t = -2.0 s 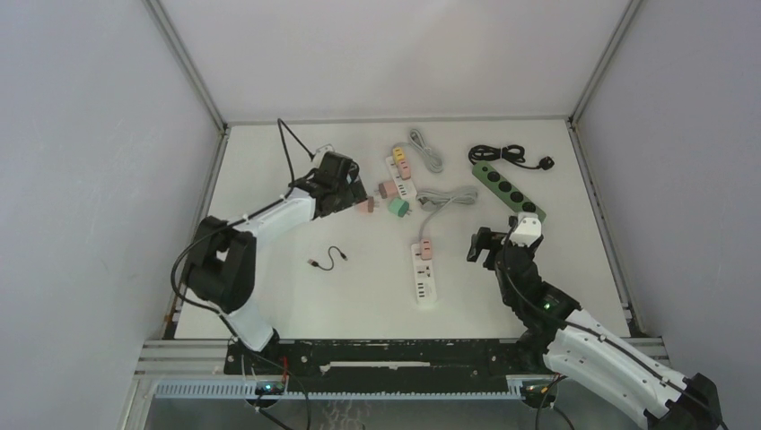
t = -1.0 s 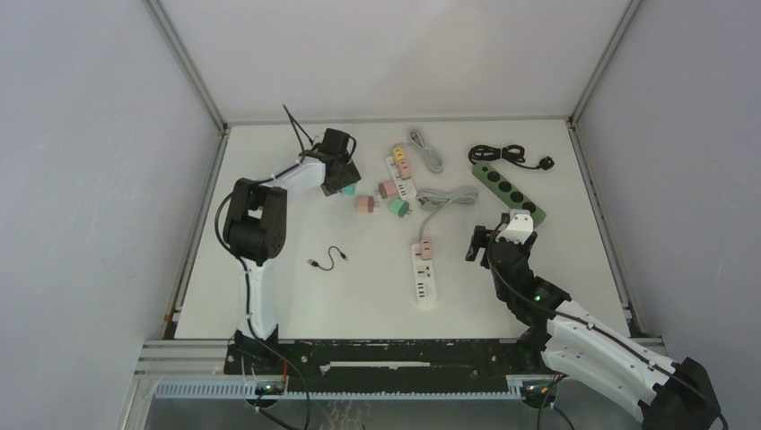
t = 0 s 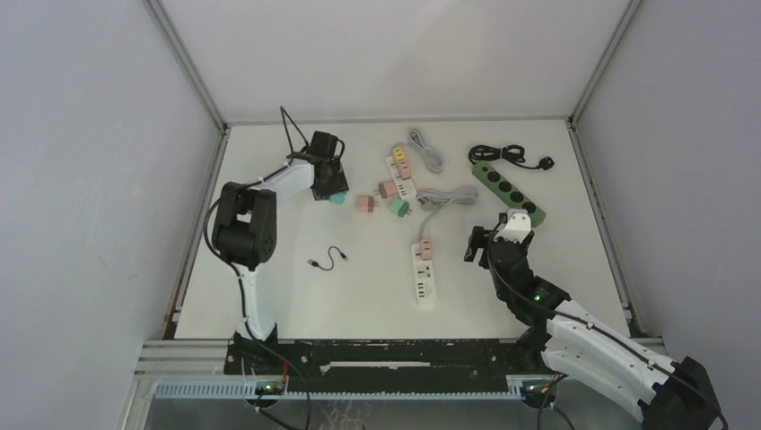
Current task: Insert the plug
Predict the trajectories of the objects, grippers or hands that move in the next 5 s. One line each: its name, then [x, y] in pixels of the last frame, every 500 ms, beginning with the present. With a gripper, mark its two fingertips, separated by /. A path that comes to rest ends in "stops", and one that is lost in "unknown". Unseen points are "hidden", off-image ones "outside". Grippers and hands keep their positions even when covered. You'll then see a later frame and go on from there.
teal plug adapter: [338, 197] [333, 203] [333, 204] [334, 204] [335, 206] [338, 212] [342, 218] [349, 224] [351, 232] [352, 238] [351, 239]
robot's left gripper: [328, 197]/[343, 192] [320, 204]/[343, 196] [324, 213]/[343, 196] [325, 208]/[339, 193] [326, 202]/[332, 196] [329, 207]/[335, 201] [339, 214]/[345, 208] [346, 219]/[351, 212] [349, 226]/[353, 218] [351, 231]/[353, 223] [351, 233]/[353, 225]
robot's right gripper: [471, 237]/[503, 239] [471, 237]/[503, 239] [470, 238]/[502, 239] [470, 238]/[501, 240] [469, 239]/[501, 240] [457, 242]/[488, 239] [427, 250]/[455, 231] [389, 265]/[410, 230] [362, 267]/[375, 231] [350, 256]/[357, 230] [352, 243]/[356, 230]

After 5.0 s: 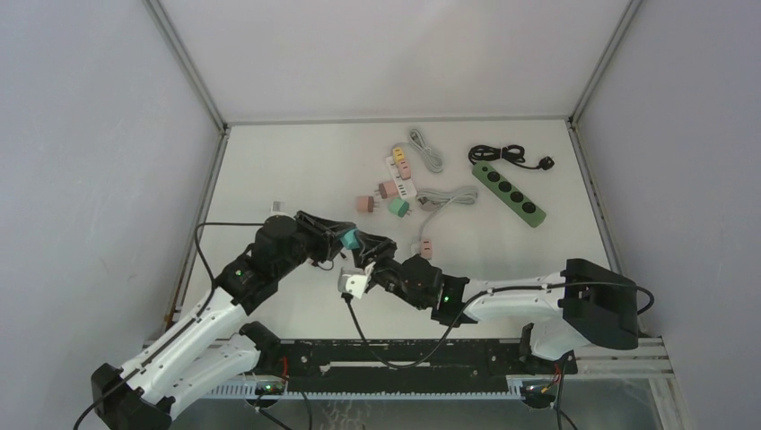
teal plug adapter: [351, 239] [349, 239] [353, 239] [376, 239] hidden hidden hidden [435, 270] stops
robot's left gripper: [351, 233]/[353, 225] [349, 233]/[350, 225] [350, 236]/[353, 223] [339, 238]/[350, 214] [338, 237]/[363, 225] [364, 244]/[387, 240] [386, 262]/[405, 260] [403, 267]/[416, 265] [410, 270]/[419, 269] stops
robot's right gripper: [352, 243]/[356, 230] [351, 239]/[353, 230] [357, 240]/[359, 231] [381, 245]/[386, 235] [412, 244]/[421, 236] [430, 254]/[440, 249] [437, 263]/[447, 261] [432, 267]/[442, 265] stops

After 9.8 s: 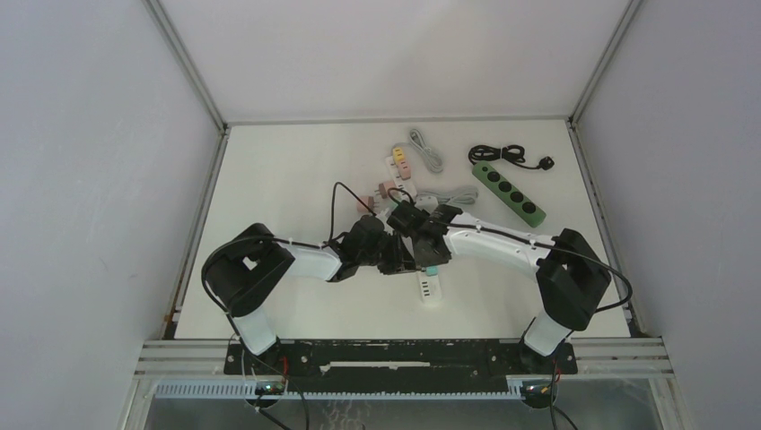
robot's left gripper: [417, 268]/[420, 267] [417, 268]/[420, 267] [417, 268]/[420, 267] [413, 268]/[420, 266] [391, 255]/[408, 252] [338, 250]/[363, 246] [312, 256]/[334, 252] [313, 270]/[330, 263] [317, 265]/[326, 261] [316, 265]/[318, 264] [321, 264]/[330, 263]
robot's right gripper: [427, 263]/[437, 261] [426, 265]/[435, 263] [427, 267]/[437, 265] [426, 265]/[436, 263] [418, 253]/[448, 250] [436, 257]/[470, 254] [439, 261]/[471, 259] stops

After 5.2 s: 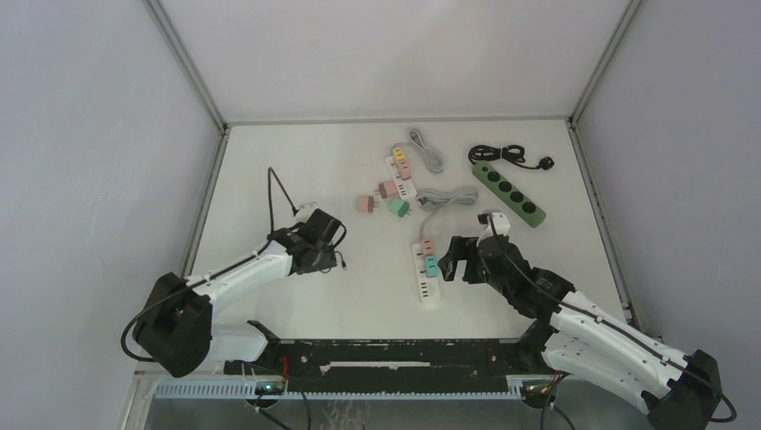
short black USB cable: [331, 260] [331, 260] [331, 260] [338, 260] [353, 252] [364, 244] [372, 235] [377, 231] [380, 228] [391, 223] [409, 216]
robot's left gripper: [310, 265]/[327, 261] [313, 271]/[324, 266] [319, 265]/[321, 264] [327, 265]/[327, 265] [341, 249]/[341, 249] [351, 243]/[351, 243] [359, 238]/[359, 238] [365, 236]/[365, 236] [369, 235]/[369, 235] [355, 245]/[366, 236] [342, 233]/[364, 240]
robot's right gripper: [441, 262]/[472, 260] [441, 262]/[472, 261] [443, 263]/[474, 262] [441, 264]/[472, 262] [423, 258]/[450, 253] [393, 256]/[416, 247] [373, 250]/[390, 244] [366, 242]/[378, 239] [372, 236]/[373, 236] [387, 232]/[387, 232] [402, 229]/[402, 229]

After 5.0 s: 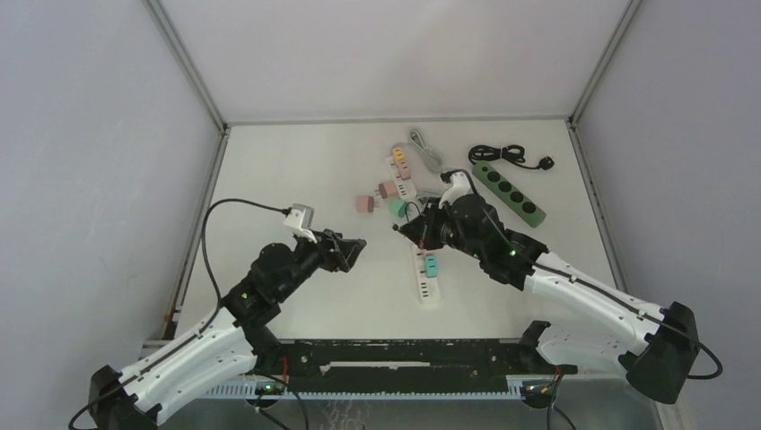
short black USB cable: [409, 215] [408, 225] [406, 230] [403, 233] [402, 252] [402, 279] [402, 279] [402, 279] [402, 277] stops
robot's left gripper: [342, 234]/[364, 239] [354, 226]/[377, 243] [373, 232]/[390, 251] [380, 233]/[392, 248] [388, 243]/[388, 243] [390, 258]/[390, 258] [376, 251]/[388, 263] [376, 272]/[390, 279] [381, 279]/[395, 286] [382, 286]/[394, 293] [384, 286]/[387, 288]
robot's right gripper: [402, 229]/[402, 229] [403, 238]/[403, 238] [399, 242]/[399, 242] [397, 245]/[397, 245] [395, 247]/[396, 247] [417, 235]/[418, 235] [417, 249]/[436, 245] [429, 251]/[462, 247] [435, 253]/[468, 250] stops

